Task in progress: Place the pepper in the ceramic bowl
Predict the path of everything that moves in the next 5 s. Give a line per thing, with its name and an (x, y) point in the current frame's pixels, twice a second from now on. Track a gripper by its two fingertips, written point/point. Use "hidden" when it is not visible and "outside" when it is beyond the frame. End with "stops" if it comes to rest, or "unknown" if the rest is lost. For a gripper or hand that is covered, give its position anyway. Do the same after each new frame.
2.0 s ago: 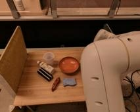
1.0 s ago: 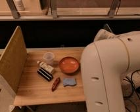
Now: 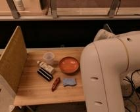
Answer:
robot's right gripper: (89, 59)/(81, 65) (90, 60)/(80, 66) (86, 61)/(75, 66) (85, 60)/(74, 65) (82, 62)/(72, 69) (77, 63)/(69, 74) (74, 65)/(66, 76) (76, 64)/(64, 72) (75, 65)/(63, 73) (66, 68)/(54, 77) (64, 74)/(51, 83)

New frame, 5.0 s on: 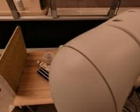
robot's right gripper: (64, 74)/(51, 83) (63, 75)/(51, 83) (59, 83)/(47, 92) (59, 87)/(46, 94) (59, 86)/(46, 92) (60, 83)/(47, 89) (61, 81)/(48, 86) (59, 82)/(46, 88) (59, 83)/(46, 89) (59, 84)/(46, 90) (56, 86)/(51, 89)

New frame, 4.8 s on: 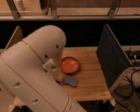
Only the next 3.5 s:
dark red pepper: (56, 84) hidden hidden (63, 70) (63, 70) (65, 68) (69, 63) (69, 61)
robot's right gripper: (57, 86)/(49, 90) (54, 86)/(53, 87) (53, 82)/(52, 82) (57, 72)/(57, 73) (61, 68)/(60, 68) (62, 67)/(61, 67) (67, 60)/(66, 61) (69, 59)/(65, 62)

